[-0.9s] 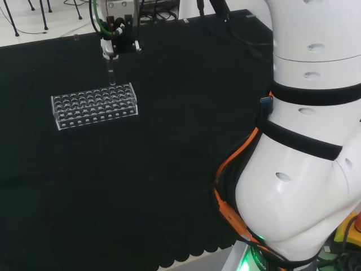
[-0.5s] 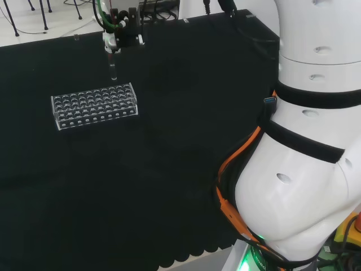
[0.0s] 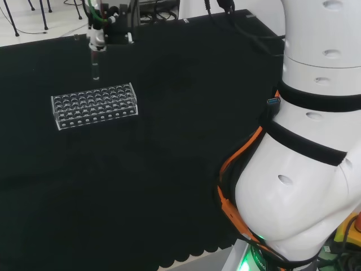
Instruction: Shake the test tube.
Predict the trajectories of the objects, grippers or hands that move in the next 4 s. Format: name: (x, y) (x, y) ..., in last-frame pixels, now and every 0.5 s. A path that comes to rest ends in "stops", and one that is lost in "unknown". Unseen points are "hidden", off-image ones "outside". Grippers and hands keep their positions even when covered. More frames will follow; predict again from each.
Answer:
clear test tube: (95, 63) (83, 56) (128, 48) (142, 42) (108, 47) (84, 52) (93, 50) (118, 46) (143, 42)
robot's hand: (102, 44) (85, 35) (131, 31) (154, 21) (115, 30) (89, 33) (93, 24) (118, 15) (147, 23)

